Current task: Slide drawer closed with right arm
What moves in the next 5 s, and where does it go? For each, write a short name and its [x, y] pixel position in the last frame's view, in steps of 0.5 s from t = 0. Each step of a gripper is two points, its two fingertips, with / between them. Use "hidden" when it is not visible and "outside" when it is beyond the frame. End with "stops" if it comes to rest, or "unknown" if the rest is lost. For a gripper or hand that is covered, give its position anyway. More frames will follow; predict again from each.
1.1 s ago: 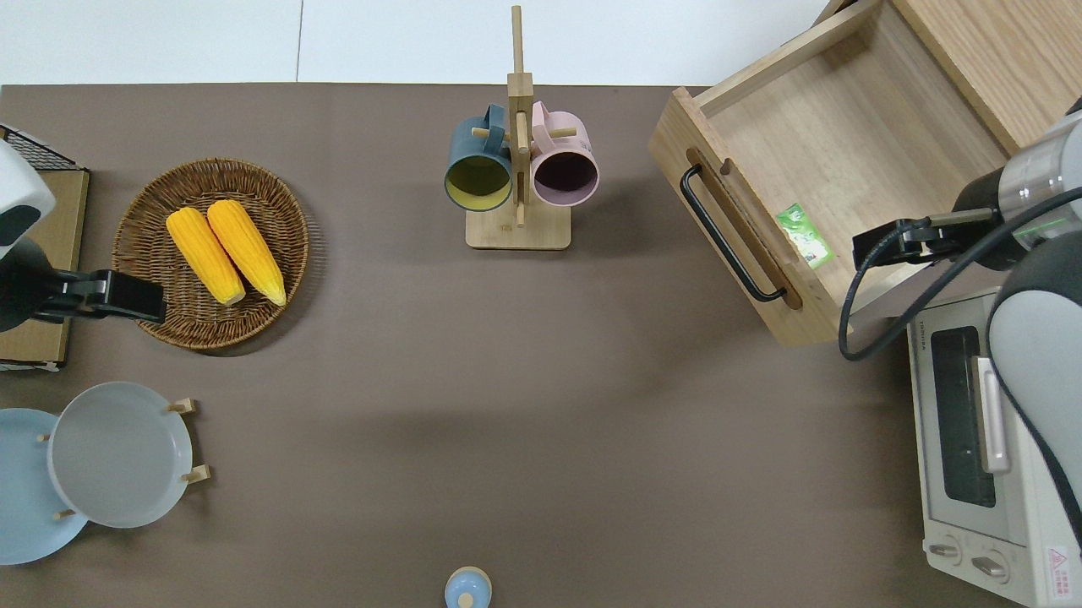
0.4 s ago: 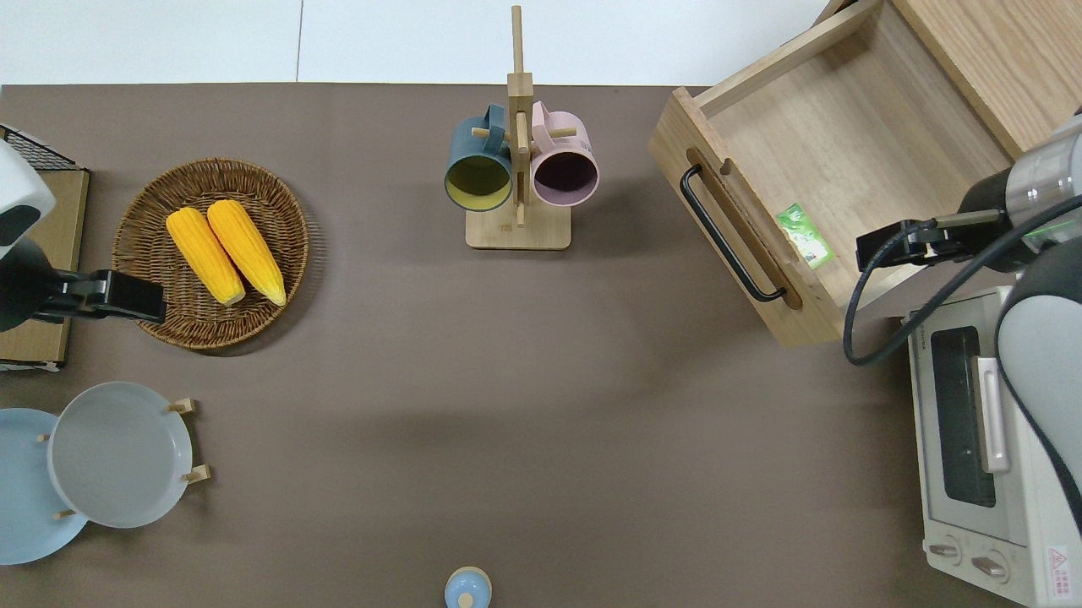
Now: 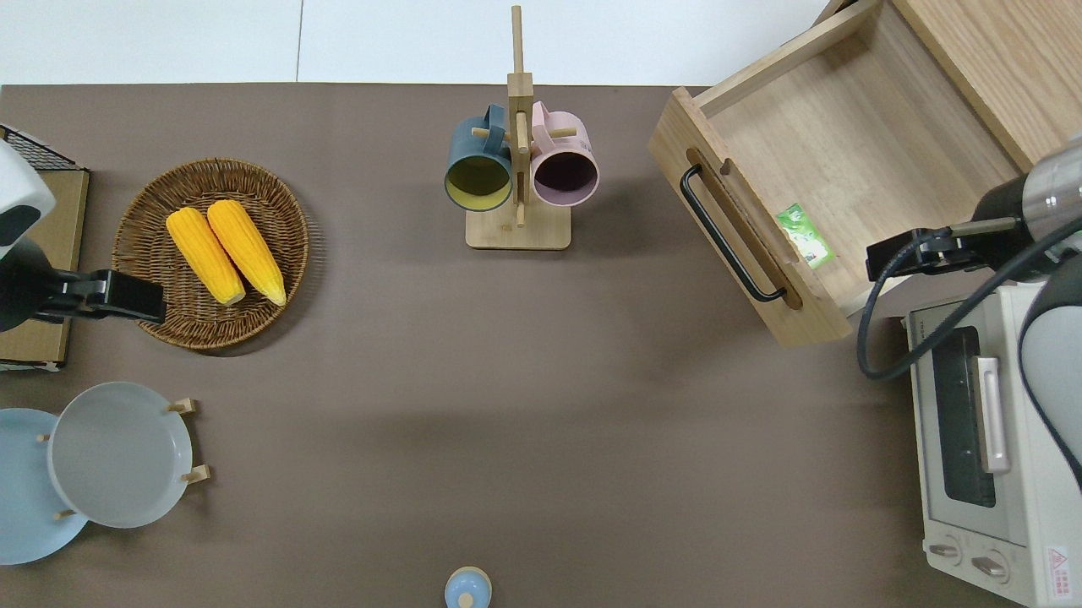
wooden drawer with black handle: [840, 165] [840, 165] [840, 165] [840, 165] [840, 165] [840, 165] [840, 165] [840, 165] [840, 165] [848, 161] [876, 144]
right gripper: [869, 250]/[872, 272] [883, 254]/[886, 276] [901, 251]/[904, 273] [907, 250]/[910, 272] [751, 293]/[754, 313] [678, 304]/[684, 322] [656, 260]/[664, 275] [691, 246]/[700, 261] [716, 232]/[724, 247] [738, 220]/[747, 235] [767, 203]/[775, 218]

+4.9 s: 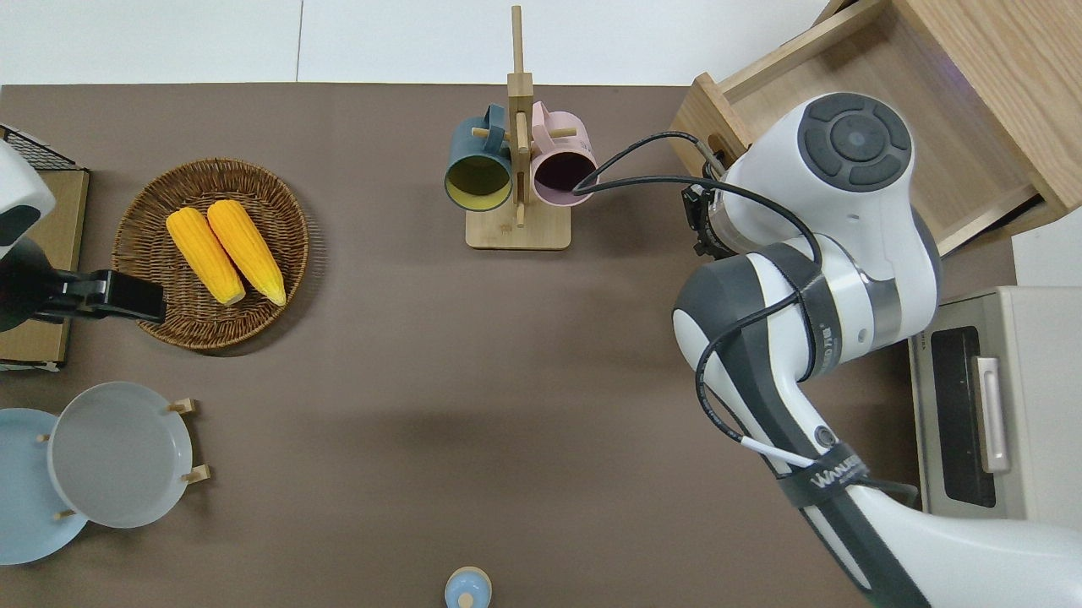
wooden drawer with black handle: [866, 150] [905, 127] [945, 103] [981, 82] [997, 72] [1014, 61] stops
right gripper: [756, 209]/[764, 225] [796, 186]/[805, 201] [837, 162]/[845, 178] [872, 142]/[881, 157] [890, 132]/[899, 147] [908, 122]/[916, 137] [911, 120]/[920, 135] [891, 126]/[900, 141] [856, 150]/[865, 166] [828, 196]/[836, 212] [844, 237]/[850, 254]

